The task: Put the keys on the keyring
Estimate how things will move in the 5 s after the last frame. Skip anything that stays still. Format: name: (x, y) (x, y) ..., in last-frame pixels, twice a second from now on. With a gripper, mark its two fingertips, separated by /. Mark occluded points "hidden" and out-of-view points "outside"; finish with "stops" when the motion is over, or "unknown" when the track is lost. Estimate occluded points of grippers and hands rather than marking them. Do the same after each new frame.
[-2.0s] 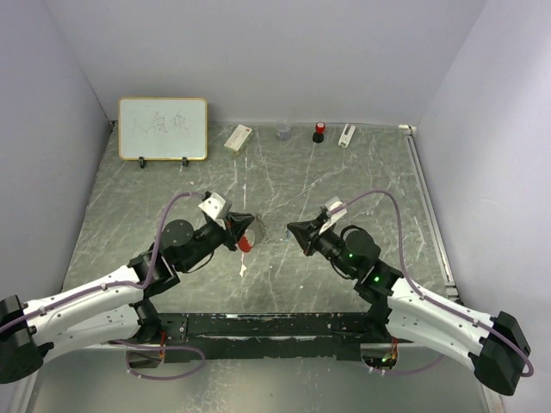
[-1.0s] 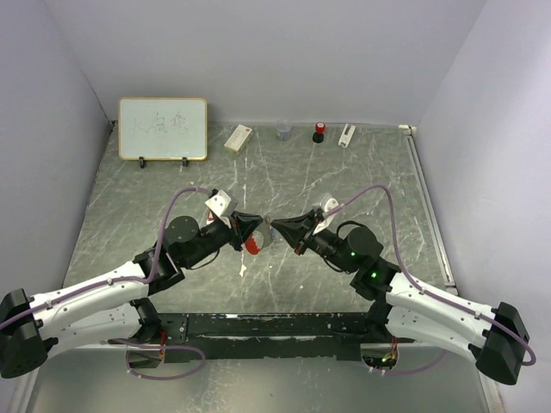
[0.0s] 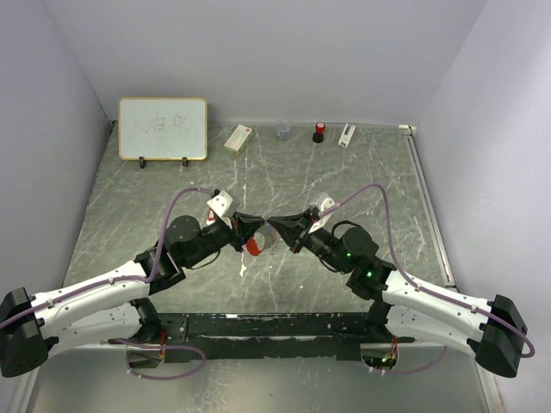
robot's right gripper: (269, 219)/(270, 217) (269, 217)/(270, 216) (270, 216)/(271, 215) (271, 215)/(272, 214) (273, 216)/(274, 215) (272, 218)/(273, 217) (271, 218)/(279, 211) (269, 212)/(278, 204) (273, 217)/(279, 211) (268, 217)/(274, 211) (273, 213)/(279, 208)

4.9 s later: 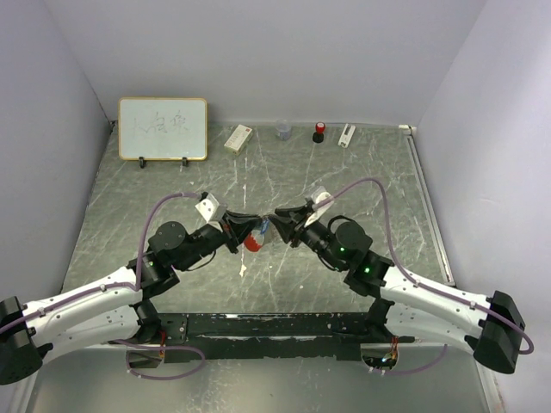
metal keyring plate with red grip: (257, 234) (263, 233) (264, 236) (264, 236) (263, 237) (263, 241) (264, 241) (266, 240) (267, 241) (265, 230) (266, 225)
key with blue tag: (264, 225) (268, 225) (272, 230) (270, 229) (272, 228) (278, 239) (275, 232) (274, 232) (277, 234) (269, 225) (267, 220)
robot's left gripper: (260, 217)/(260, 217) (263, 217)/(263, 217) (267, 220)/(267, 220) (266, 221)/(266, 221) (267, 222)/(267, 222) (269, 225)/(269, 225) (270, 226)/(270, 226) (270, 222)/(271, 224) (273, 226)/(273, 226) (263, 217)/(263, 217) (261, 214)/(261, 214)
robot's right gripper: (269, 214)/(275, 209) (279, 212)/(284, 207) (272, 218)/(276, 212) (279, 216)/(284, 209) (268, 228)/(272, 221) (269, 226)/(271, 223) (270, 225)/(271, 223) (269, 224)/(270, 222) (272, 225)/(273, 224) (275, 226)/(285, 212) (279, 219)/(288, 209)

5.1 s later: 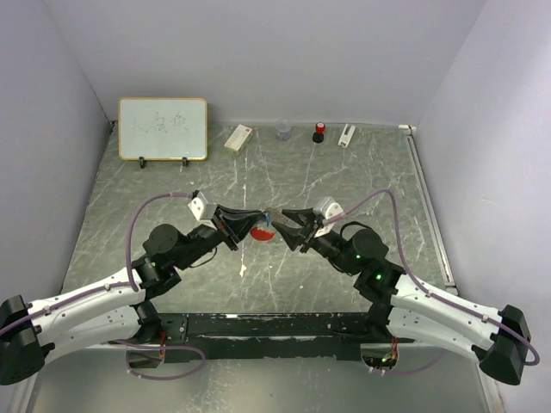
metal keyring plate with red grip: (267, 225) (263, 223) (265, 222) (263, 221) (259, 220) (258, 223) (257, 225) (256, 228) (256, 229) (268, 224) (269, 224)
key with blue tag: (268, 219) (266, 214) (269, 211) (268, 209) (265, 208) hidden hidden hidden hidden hidden hidden
robot's left gripper: (261, 212)/(261, 212) (260, 208)/(260, 208) (262, 206)/(262, 206) (262, 206)/(262, 206) (261, 204)/(261, 204) (258, 205)/(258, 205) (255, 207)/(255, 207) (249, 207)/(249, 207) (245, 207)/(245, 207) (234, 205)/(241, 208) (238, 208)/(245, 211)
robot's right gripper: (272, 221)/(281, 210) (264, 224)/(273, 212) (263, 218)/(270, 210) (266, 210)/(267, 208) (264, 212)/(265, 211) (270, 213)/(271, 211) (271, 212)/(272, 210) (265, 209)/(266, 208) (264, 211)/(265, 209) (270, 205)/(271, 204) (270, 206)/(271, 204)

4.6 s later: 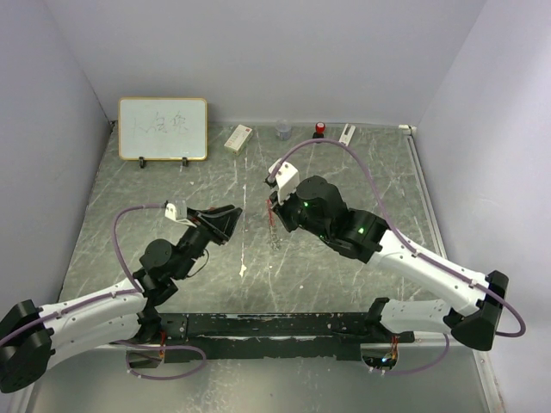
metal keyring plate with red grip: (272, 223) (268, 225) (263, 227) (266, 229) (266, 225) (268, 224) (269, 228) (267, 236) (272, 243) stops
robot's left gripper: (233, 205)/(240, 207) (242, 208)/(249, 211) (247, 205)/(253, 209) (249, 207)/(255, 211) (255, 211)/(260, 216) (248, 202)/(254, 208) (249, 204)/(255, 210) (260, 213)/(263, 219) (267, 221)/(269, 228) (272, 222)/(275, 230) (275, 223)/(277, 232)
robot's right gripper: (271, 206)/(272, 205) (270, 206)/(271, 205) (268, 207)/(270, 206) (269, 208)/(270, 207) (270, 209)/(271, 207) (272, 206)/(273, 204) (275, 212)/(276, 210) (276, 216)/(276, 215) (277, 218)/(277, 216) (276, 220)/(276, 218) (275, 223)/(275, 221)

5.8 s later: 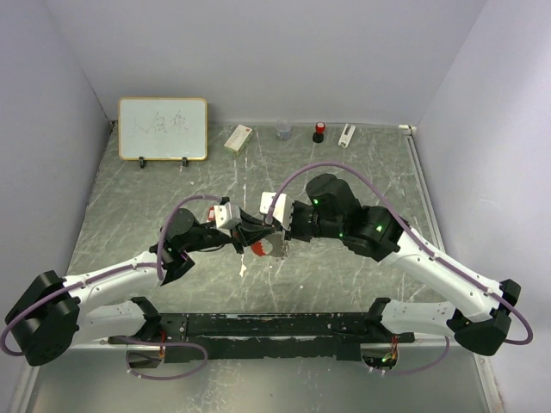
metal keyring plate with red grip: (269, 244) (259, 232) (254, 227) (253, 225) (255, 215) (256, 218) (264, 230) (263, 235) stops
key with blue tag: hidden hidden hidden hidden (257, 204) (259, 207) (266, 219) (267, 226) stops
robot's left gripper: (278, 229)/(278, 229) (269, 212)/(269, 212) (261, 203)/(261, 203) (255, 203)/(255, 203) (247, 195)/(247, 195) (249, 195)/(249, 195) (257, 207)/(257, 207) (259, 213)/(259, 213) (260, 215)/(260, 215) (261, 214)/(261, 214) (263, 211)/(264, 216)
robot's right gripper: (275, 224)/(276, 222) (278, 222)/(278, 220) (272, 221)/(273, 219) (267, 219)/(268, 217) (266, 232)/(272, 217) (275, 211)/(284, 196) (268, 209)/(274, 197) (267, 213)/(268, 207) (264, 217)/(265, 213) stops

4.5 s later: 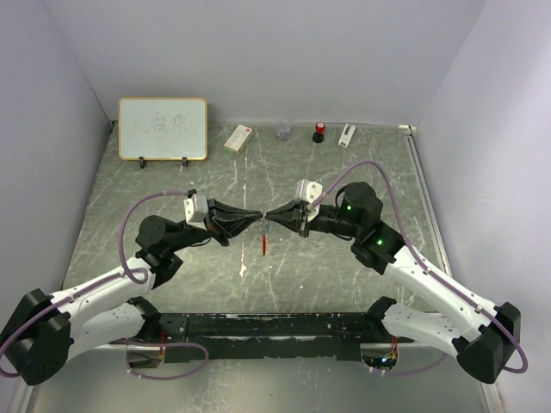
metal keyring plate with red grip: (263, 236) (264, 235) (265, 235) (267, 235) (270, 236) (272, 234) (270, 228) stops
key with blue tag: (267, 226) (268, 227) (271, 226) (272, 226) (274, 227) (273, 226) (274, 218) (275, 216) (277, 218) (276, 215) (275, 207)
robot's left gripper: (261, 214)/(261, 214) (263, 211)/(264, 216) (266, 212)/(267, 215) (269, 213)/(269, 215) (272, 218)/(272, 218) (268, 216)/(268, 216) (267, 208)/(267, 208) stops
robot's right gripper: (265, 216)/(265, 214) (266, 217)/(266, 215) (268, 215)/(269, 214) (269, 215)/(270, 213) (272, 217)/(272, 216) (272, 214)/(276, 201) (282, 210)/(289, 197) (278, 208)/(284, 195) (275, 206)/(278, 199) (274, 210)/(279, 198) (273, 207)/(274, 205)

